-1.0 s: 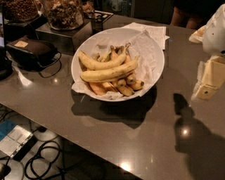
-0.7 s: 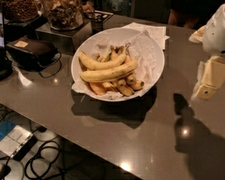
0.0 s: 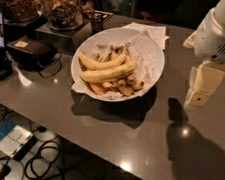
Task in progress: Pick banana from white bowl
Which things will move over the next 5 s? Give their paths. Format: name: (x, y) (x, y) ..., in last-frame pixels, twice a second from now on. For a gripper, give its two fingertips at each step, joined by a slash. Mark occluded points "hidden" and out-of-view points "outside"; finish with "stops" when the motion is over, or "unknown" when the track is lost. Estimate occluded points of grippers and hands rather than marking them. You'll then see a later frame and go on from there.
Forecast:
robot gripper: (188, 109)/(184, 45) (179, 122)/(169, 49) (166, 124)/(156, 49) (151, 119)/(144, 46) (136, 115)/(131, 44) (131, 112)/(127, 41) (128, 111)/(124, 40) (109, 107)/(109, 41) (97, 102)/(101, 45) (99, 94)/(103, 53) (102, 88)/(105, 64)

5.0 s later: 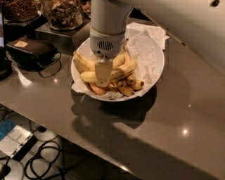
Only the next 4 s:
long yellow banana: (110, 75) (110, 76) (110, 78) (111, 78) (111, 76) (108, 71) (102, 60) (87, 49) (75, 53)
robot gripper: (102, 88)/(105, 64) (103, 89)/(106, 68) (104, 89)/(106, 72) (105, 89)/(107, 74) (108, 85)/(110, 72) (106, 80)/(108, 66) (101, 70)/(103, 55) (87, 61)/(90, 45) (76, 66)/(79, 48)

